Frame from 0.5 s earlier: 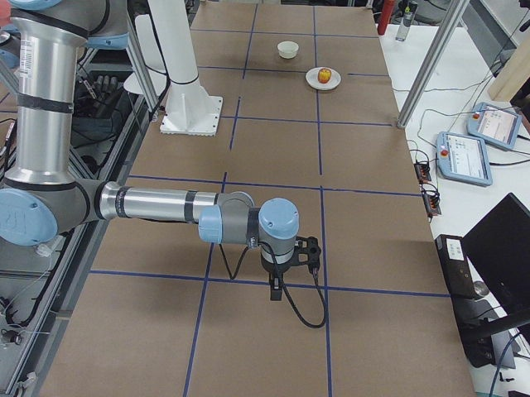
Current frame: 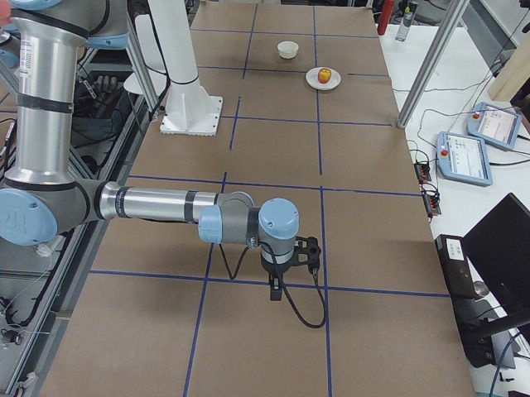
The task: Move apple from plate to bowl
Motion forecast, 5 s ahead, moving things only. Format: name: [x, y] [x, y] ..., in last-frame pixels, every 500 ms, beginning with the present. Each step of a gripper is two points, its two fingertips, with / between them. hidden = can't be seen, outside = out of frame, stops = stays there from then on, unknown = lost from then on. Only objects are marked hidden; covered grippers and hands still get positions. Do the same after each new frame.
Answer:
red-yellow apple: [324, 76] [324, 76] [324, 76] [324, 76] [324, 76] [324, 76] [324, 76] [327, 72] [329, 69] [320, 43] [311, 24]
right gripper: outside outside outside [326, 51]/[326, 48] [326, 69]/[326, 63] [325, 75]/[325, 69] [324, 80]/[324, 74] [327, 77]/[327, 71] [330, 73]/[329, 67] [320, 47]/[320, 42] [309, 28]/[310, 23]

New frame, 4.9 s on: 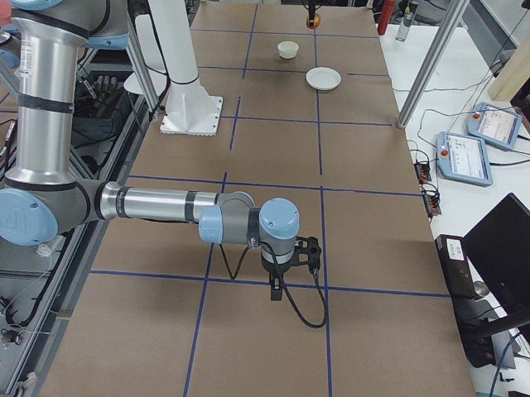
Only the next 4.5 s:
red-yellow apple: [313, 22] [305, 29] [298, 37] [291, 44] [290, 46] stops
right gripper: [311, 26]/[312, 21] [304, 33]/[305, 28] [297, 41]/[297, 36] [290, 48]/[290, 43] [288, 47]/[288, 42] [287, 47]/[287, 42] outside outside outside outside

